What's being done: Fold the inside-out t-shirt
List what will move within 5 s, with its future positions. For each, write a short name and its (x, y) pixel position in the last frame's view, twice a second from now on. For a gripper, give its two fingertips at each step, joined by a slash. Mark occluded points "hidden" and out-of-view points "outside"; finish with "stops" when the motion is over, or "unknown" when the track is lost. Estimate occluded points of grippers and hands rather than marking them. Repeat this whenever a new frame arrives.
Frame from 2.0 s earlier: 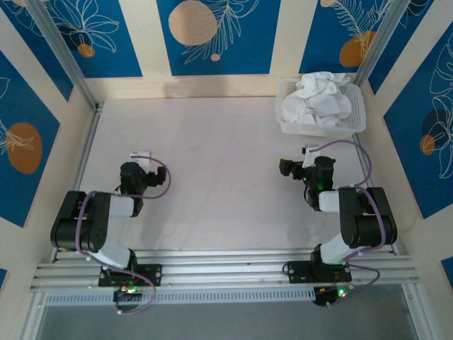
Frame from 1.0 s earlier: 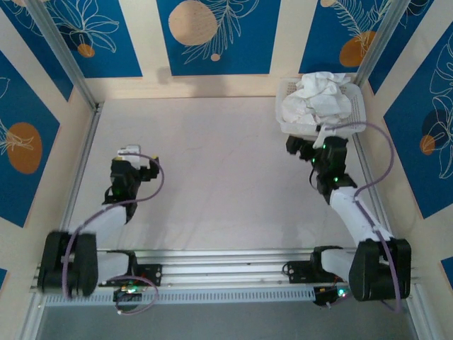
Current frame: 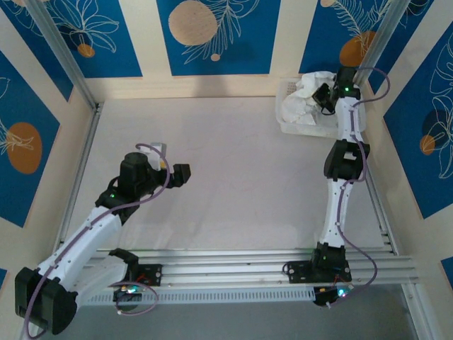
white t-shirt: (316, 100) (283, 87) (222, 128) (224, 151) (225, 174) (218, 173) (216, 155) (242, 144) (232, 166) (222, 188) (215, 201)
robot's left gripper: (166, 164)/(188, 166) (168, 146)/(190, 146) (164, 154)/(187, 153) (162, 173)/(183, 168) (172, 186)/(189, 179) (168, 171)/(168, 171) (98, 99)/(98, 99) (65, 100)/(65, 100) (93, 171)/(106, 162) (172, 148)/(185, 143) (185, 156)/(200, 152)
robot's right gripper: (315, 97)/(316, 98) (284, 20)/(285, 20) (244, 80)/(253, 83) (243, 140)/(257, 145) (251, 181)/(264, 184) (264, 165)/(265, 165) (306, 90)/(307, 90) (351, 52)/(352, 52) (222, 118)/(223, 118) (292, 156)/(298, 164) (279, 203)/(290, 217)

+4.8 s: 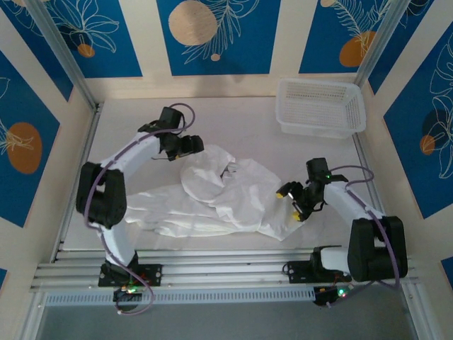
white t-shirt: (216, 201) (214, 201) (219, 176) (198, 115) (219, 131) (215, 146) (196, 169) stops
robot's left gripper: (183, 155)/(200, 149) (195, 161)/(197, 160) (183, 127)/(183, 127) (59, 53)/(59, 53) (60, 47)/(60, 47) (106, 46)/(106, 46) (140, 90)/(157, 84) (159, 100)/(183, 109) (202, 193)/(207, 220) (205, 191)/(210, 219) (206, 191)/(210, 219)
robot's right gripper: (280, 197)/(292, 213) (283, 209)/(284, 210) (293, 158)/(293, 158) (340, 71)/(340, 71) (359, 41)/(359, 41) (284, 47)/(285, 47) (256, 77)/(266, 84) (261, 119)/(273, 124) (258, 208)/(269, 214) (253, 217)/(265, 224) (254, 216)/(265, 223)

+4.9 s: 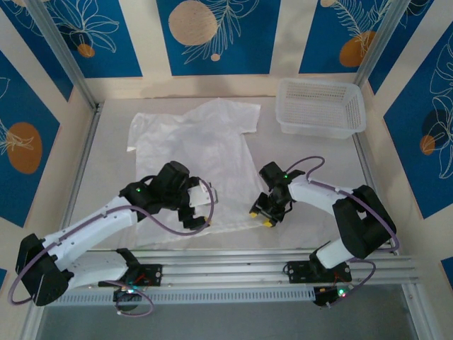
robot's left gripper: (206, 192)/(210, 220) (206, 192)/(211, 220) (206, 192)/(211, 220) (209, 203)/(211, 230) (212, 214)/(213, 236) (215, 218)/(215, 233) (217, 216)/(216, 230) (218, 220)/(217, 227) (220, 218)/(220, 218) (222, 205)/(222, 205) (220, 196)/(222, 203)
robot's right gripper: (254, 216)/(264, 222) (256, 218)/(265, 224) (258, 220)/(263, 223) (260, 221)/(261, 221) (260, 217)/(260, 217) (260, 217)/(260, 217) (260, 217)/(260, 217) (259, 217)/(260, 218) (253, 203)/(266, 208) (236, 216)/(246, 201) (233, 191)/(233, 191)

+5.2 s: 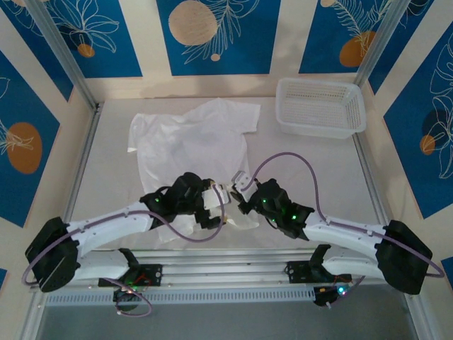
white t-shirt: (196, 164) (196, 164) (196, 161) (197, 158) (199, 155) (203, 152) (208, 147) (214, 142) (218, 134) (221, 123) (222, 119)
robot's left gripper: (218, 190)/(225, 216) (201, 170)/(219, 188) (196, 172)/(196, 172) (199, 167)/(199, 167) (204, 151)/(204, 151) (212, 122)/(212, 122) (221, 99)/(222, 99) (247, 75)/(247, 75) (269, 91)/(269, 91) (263, 110)/(263, 110) (264, 103)/(265, 103)
robot's right gripper: (231, 186)/(232, 186) (232, 189)/(233, 188) (229, 193)/(234, 187) (199, 196)/(199, 196) (218, 140)/(218, 140) (201, 143)/(201, 143) (201, 153)/(202, 153) (195, 166)/(195, 166) (190, 164)/(191, 164) (194, 135)/(194, 135) (202, 147)/(203, 147)

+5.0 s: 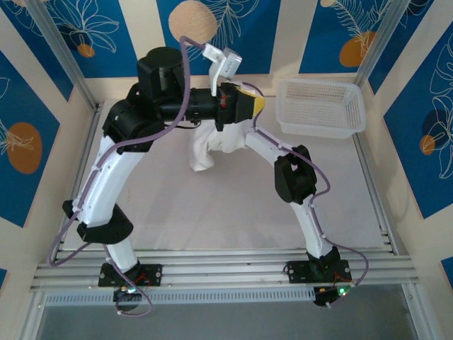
white t-shirt: (222, 119) (222, 140) (218, 153) (216, 170) (220, 164) (221, 160) (208, 172) (198, 189) (197, 191) (201, 192) (212, 186)
robot's left gripper: (264, 103)/(264, 103) (266, 111)/(266, 111) (245, 121)/(245, 121) (162, 149)/(163, 149) (168, 147)/(184, 142) (207, 153)/(207, 153) (196, 135)/(196, 135) (184, 187)/(184, 187) (161, 181)/(175, 179) (195, 182)/(208, 180) (195, 188)/(195, 188)
robot's right gripper: (202, 147)/(202, 147) (206, 170)/(226, 164) (216, 175)/(217, 175) (217, 150)/(218, 150) (222, 128)/(222, 127) (224, 121)/(224, 121) (248, 161)/(249, 161) (244, 181)/(248, 181) (217, 172)/(228, 172) (216, 171)/(216, 171) (235, 138)/(235, 138)

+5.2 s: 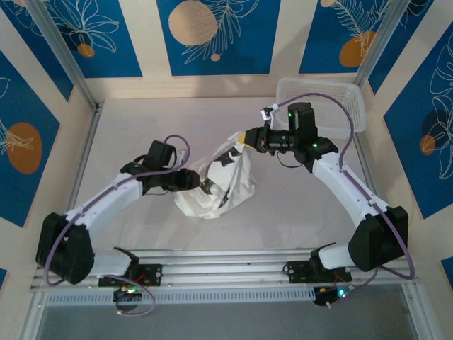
white t-shirt: (219, 181) (217, 183) (216, 183) (209, 178) (207, 181) (207, 178) (210, 183) (211, 183) (212, 182) (212, 178) (210, 175)
robot's left gripper: (192, 184)/(199, 183) (200, 155)/(216, 157) (213, 150)/(213, 150) (212, 138)/(212, 138) (211, 141)/(211, 141) (192, 141)/(192, 141) (174, 149)/(186, 146) (203, 172)/(214, 177) (209, 159)/(211, 160) (208, 111)/(209, 110) (210, 120)/(210, 119)
robot's right gripper: (239, 139)/(239, 139) (225, 145)/(225, 145) (237, 143)/(237, 143) (246, 157)/(254, 155) (218, 167)/(228, 174) (223, 161)/(224, 161) (225, 143)/(225, 143) (221, 137)/(221, 137) (221, 140)/(222, 140) (243, 149)/(249, 152) (209, 145)/(222, 137)

